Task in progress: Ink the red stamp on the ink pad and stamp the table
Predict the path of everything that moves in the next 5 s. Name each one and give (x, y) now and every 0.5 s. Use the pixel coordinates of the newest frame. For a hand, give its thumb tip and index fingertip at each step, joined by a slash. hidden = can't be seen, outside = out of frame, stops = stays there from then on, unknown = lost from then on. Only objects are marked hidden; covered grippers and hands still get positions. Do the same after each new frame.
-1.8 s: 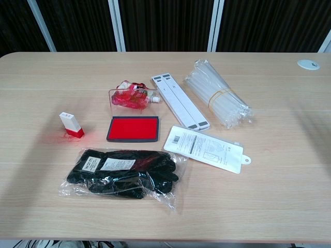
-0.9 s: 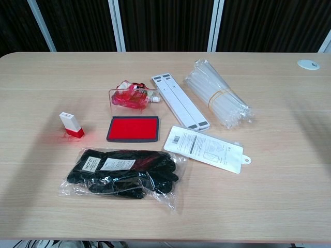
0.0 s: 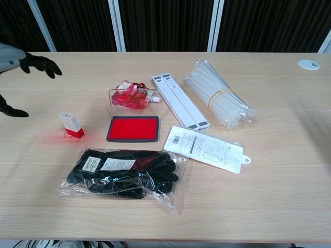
white and red stamp: (72, 125) (72, 125) (72, 125) (72, 125) (72, 125) (71, 126) (72, 125) (78, 114) (99, 110) (116, 112) (122, 119)
five-fingered robot hand: (27, 115)/(54, 78) (53, 120)/(69, 100) (58, 127)/(70, 111) (60, 128)/(71, 114) (63, 130)/(72, 118) (64, 131)/(72, 120) (68, 125)/(74, 118) (74, 115)/(79, 108) (96, 112)/(101, 104) (115, 114)/(119, 105) (122, 120)/(126, 111)

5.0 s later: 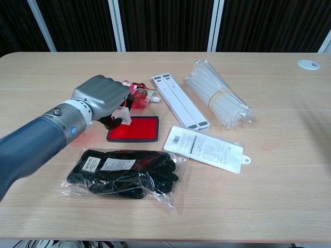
white and red stamp: (122, 119) (121, 120) (123, 119) (123, 117) (123, 120) (123, 120) (123, 103) (92, 102) (72, 103) (67, 110) (68, 117)
five-fingered robot hand: (122, 120)/(126, 111) (121, 122)/(126, 113) (122, 122)/(128, 112) (123, 119)/(128, 110) (122, 122)/(128, 114) (122, 122)/(128, 113) (121, 106)/(126, 96) (90, 104)/(95, 95) (69, 106)/(74, 97) (65, 112)/(71, 103) (66, 119)/(72, 110)

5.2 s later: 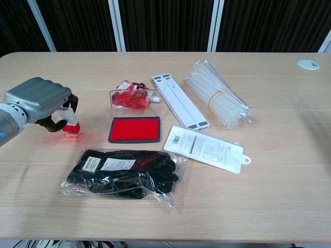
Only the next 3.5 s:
white and red stamp: (69, 120) (66, 123) (65, 124) (64, 124) (61, 126) (58, 128) stops
five-fingered robot hand: (66, 122)/(72, 113) (64, 125)/(70, 116) (63, 126)/(69, 117) (62, 127)/(68, 118) (60, 129)/(66, 119) (56, 133)/(62, 120) (51, 135)/(59, 106) (42, 127)/(60, 75)

